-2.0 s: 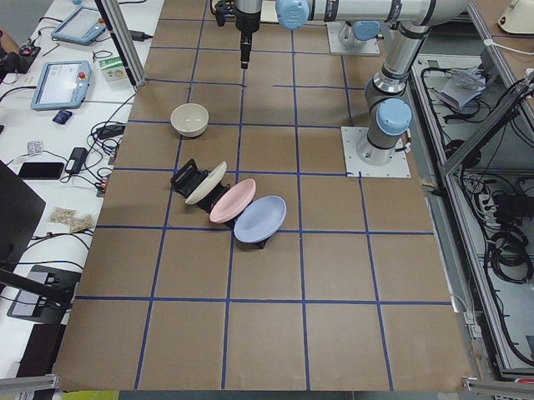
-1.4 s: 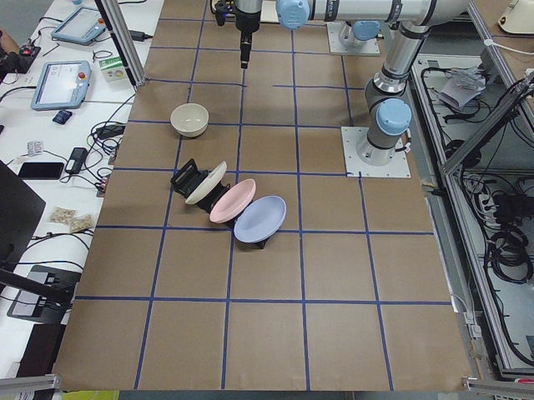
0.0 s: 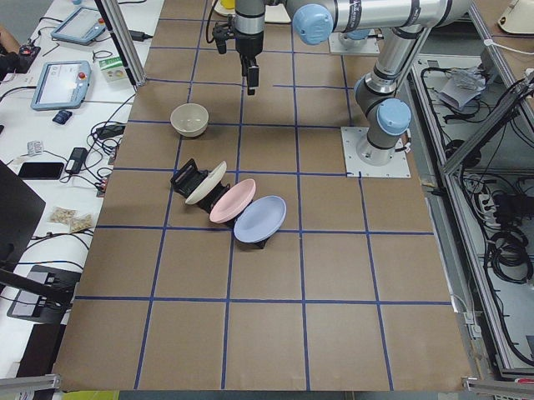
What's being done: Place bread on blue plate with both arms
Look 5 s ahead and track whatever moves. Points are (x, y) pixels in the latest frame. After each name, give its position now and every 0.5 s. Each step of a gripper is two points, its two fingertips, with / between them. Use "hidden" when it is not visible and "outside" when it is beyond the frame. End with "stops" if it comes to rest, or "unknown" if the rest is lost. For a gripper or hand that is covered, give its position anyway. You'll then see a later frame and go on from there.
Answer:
blue plate: (259, 219) (259, 219) (259, 219) (259, 219) (259, 219) (259, 219) (260, 219) (261, 218) (262, 216) (259, 192) (257, 168)
robot's left gripper: (251, 96)/(246, 79) (265, 141)/(252, 124) (283, 194)/(263, 178) (287, 221)/(266, 206) (284, 233)/(265, 218) (287, 234)/(274, 224) (287, 234)/(277, 226) (282, 231)/(279, 229) (281, 227)/(281, 227) (287, 224)/(287, 224) (313, 212)/(313, 212)
robot's right gripper: outside outside outside outside outside outside (272, 0)/outside outside outside outside outside

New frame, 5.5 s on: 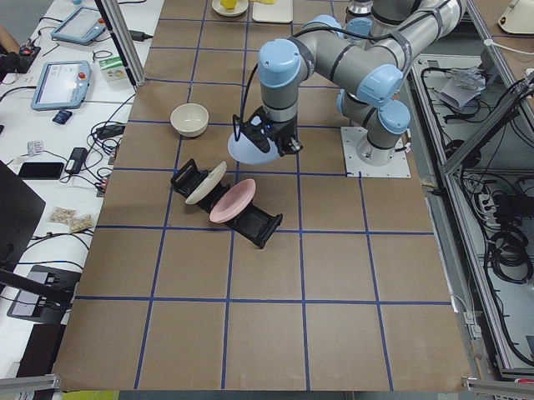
blue plate: (255, 143) (230, 113) (207, 82) (218, 78) (229, 76) (237, 79) stops
yellow ridged bread: (264, 1) (262, 3) (260, 6) (260, 7) (259, 10) (253, 16) (247, 33) (241, 51) (239, 65) (240, 75) (241, 81)
robot's left gripper: (282, 154)/(282, 154) (236, 111)/(236, 111) (229, 95)/(229, 95) (238, 82)/(238, 82) (249, 85)/(249, 85) (254, 86)/(254, 86) (252, 87)/(243, 81) (239, 78)/(225, 64) (236, 61)/(229, 45) (232, 59)/(234, 44) (240, 60)/(242, 44)
robot's right gripper: (257, 2)/(258, 1) (258, 7)/(258, 6) (257, 12)/(258, 10) (258, 13)/(258, 11) (258, 15)/(259, 14) (251, 22)/(252, 21) (243, 36)/(244, 35) (237, 54)/(238, 52) (236, 72)/(237, 70) (238, 79)/(239, 77) (239, 84)/(240, 77)

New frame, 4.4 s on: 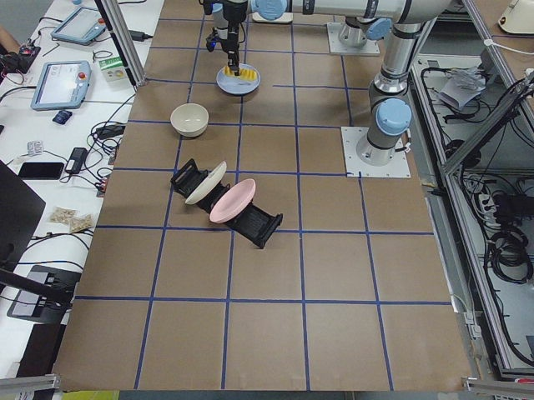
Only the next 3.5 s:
robot's left gripper: (231, 60)/(232, 45) (238, 59)/(241, 44) stops
robot's right gripper: (238, 78)/(238, 76) (239, 83)/(240, 78) (236, 82)/(238, 71) (228, 60)/(232, 48) (229, 20)/(233, 10) outside outside outside

